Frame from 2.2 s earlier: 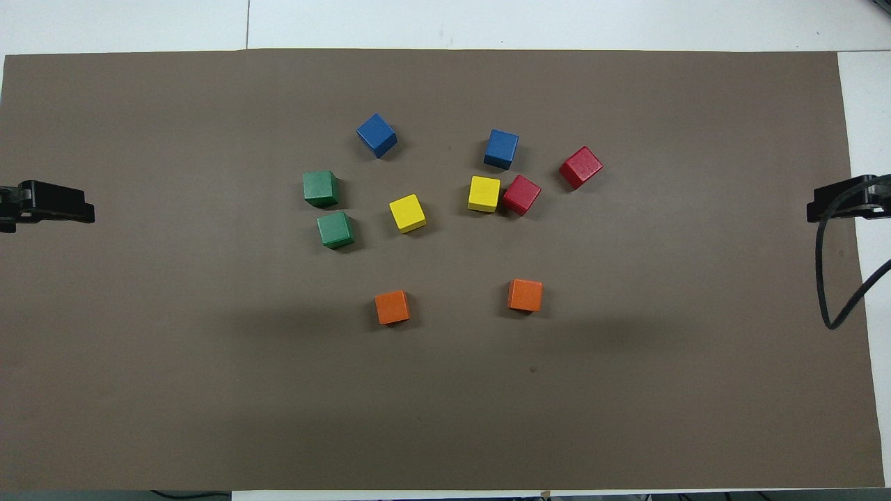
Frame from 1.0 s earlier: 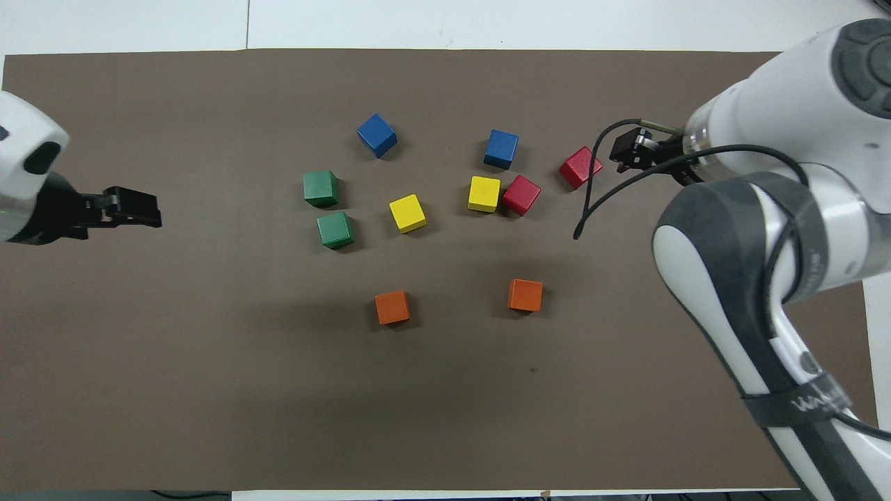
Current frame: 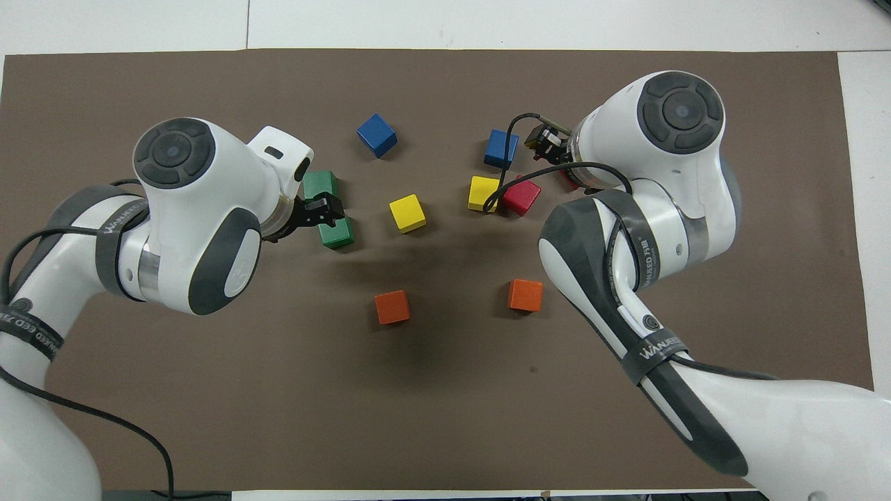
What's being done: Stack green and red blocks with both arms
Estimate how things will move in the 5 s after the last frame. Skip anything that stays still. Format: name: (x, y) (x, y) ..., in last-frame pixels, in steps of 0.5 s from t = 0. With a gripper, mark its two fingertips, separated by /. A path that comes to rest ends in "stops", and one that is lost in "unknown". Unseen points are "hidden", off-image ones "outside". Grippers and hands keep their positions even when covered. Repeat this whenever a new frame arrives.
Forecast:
green block: (334, 230) (334, 230) (334, 230) (336, 230) (341, 229) (302, 215) (181, 220) (118, 242) (114, 258) (122, 264) (126, 264)
robot's left gripper: (328, 220)/(275, 235) (349, 216)/(301, 233) (355, 218)/(310, 235) (356, 221)/(314, 236) (361, 229)/(335, 238) (321, 210)/(294, 220) (190, 214)/(159, 220) (135, 244)/(105, 246) (126, 259)/(97, 263) (135, 267)/(107, 272) (141, 267)/(113, 272)
robot's right gripper: (587, 186)/(541, 155) (573, 201)/(527, 175) (567, 207)/(520, 186) (564, 182)/(516, 203) (549, 172)/(511, 207) (533, 186)/(498, 222) (536, 185)/(501, 220) (558, 184)/(521, 217) (558, 178)/(519, 211) (553, 173)/(515, 206) (544, 174)/(506, 207)

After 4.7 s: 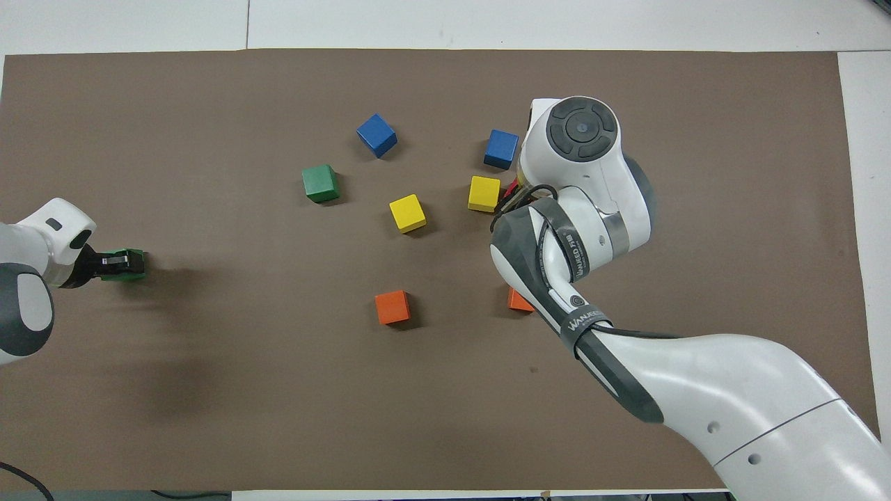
green block: (320, 184) (320, 184) (320, 184) (320, 184) (320, 184) (320, 184) (321, 184) (323, 185) (304, 182) (194, 178) (109, 233)
red block: (521, 195) (521, 195) (521, 195) (521, 195) (521, 195) (522, 195) (540, 189) (622, 149) (747, 167) (734, 196) (726, 204)
robot's left gripper: (138, 267)/(110, 271) (141, 267)/(111, 271) (124, 231)/(70, 234) (238, 192)/(184, 197) (328, 182)/(277, 187) (344, 179)/(296, 183) (343, 181)/(295, 183) (343, 189)/(302, 193) (333, 185)/(306, 188) (216, 185)/(184, 189) (122, 243)/(90, 245)
robot's right gripper: (550, 173)/(512, 206) (540, 173)/(503, 206) (533, 177)/(496, 210) (534, 179)/(498, 211) (532, 183)/(502, 209) (527, 187)/(507, 205) (538, 180)/(516, 198) (643, 131)/(614, 146) (772, 163)/(741, 161) (751, 193)/(721, 190) (744, 200)/(715, 198)

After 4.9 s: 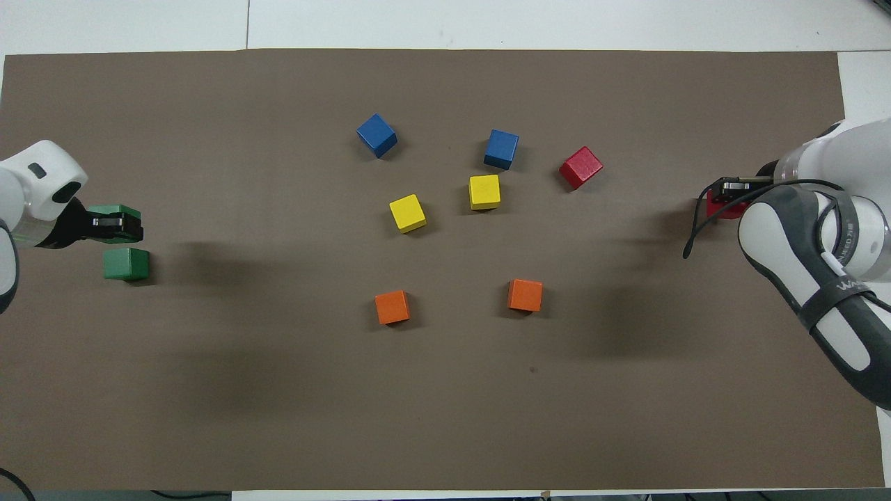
green block: (114, 224) (97, 255) (104, 257) stops
robot's left gripper: (141, 231)/(108, 232) (120, 260)/(89, 262) (125, 261)/(96, 264) (128, 263)/(99, 266) (130, 265)/(101, 268) (134, 262)/(87, 267) (106, 239)/(51, 243) (63, 223)/(0, 227) (56, 223)/outside (49, 226)/outside (59, 234)/outside
robot's right gripper: (745, 199)/(716, 197) (743, 202)/(714, 200) (738, 208)/(709, 206) (750, 208)/(701, 206) (760, 165)/(702, 158) (666, 152)/(619, 120) (631, 152)/(590, 119) (614, 170)/(575, 138) (602, 168)/(565, 140) stops

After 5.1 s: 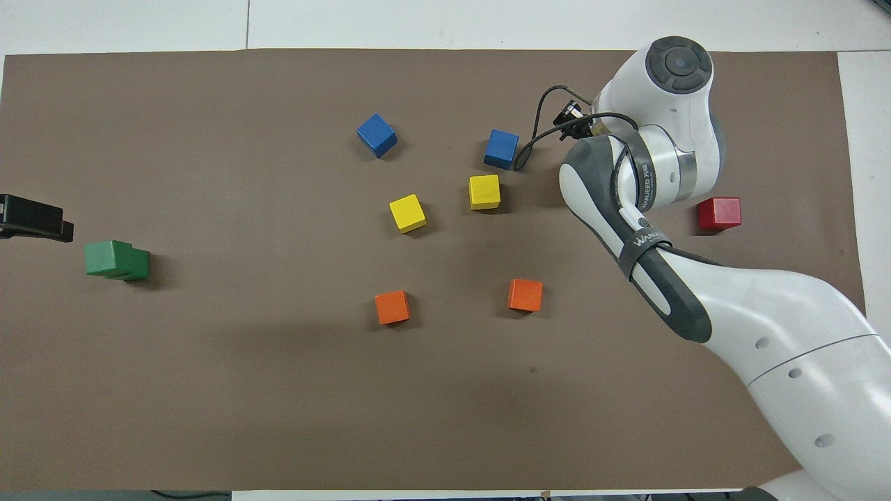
red block: hidden hidden hidden hidden (581, 167) hidden hidden hidden (663, 154) (743, 182) (766, 201)
robot's left gripper: (62, 234)/outside (63, 218)/outside stops
robot's right gripper: (600, 164)/(565, 137) (602, 168)/(564, 138) (603, 169)/(564, 139) (608, 169)/(569, 139) (607, 165)/(568, 136) (603, 170)/(565, 141) (599, 173)/(563, 148) (603, 165)/(578, 153) (682, 138)/(651, 133) (777, 178)/(742, 174) (782, 191)/(749, 188)

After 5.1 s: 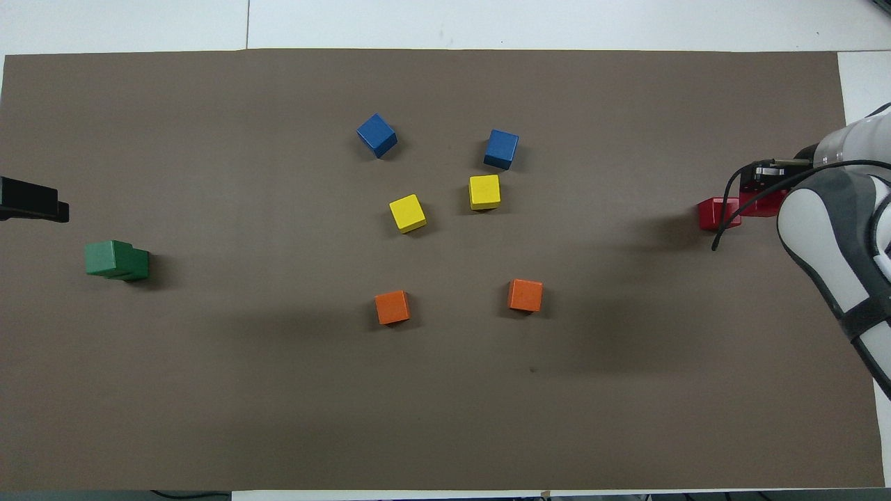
red block: (762, 200) (746, 198) (737, 202) stops
robot's right gripper: (777, 189)/(744, 186) (763, 185)/(731, 183) (747, 194)/(716, 193) (745, 198)/(714, 197) (747, 198)/(717, 197) (747, 198)/(717, 197) (764, 192)/(712, 190) (771, 157)/(712, 156) (832, 186)/(757, 185) (863, 202)/(782, 199) (878, 207)/(798, 201)

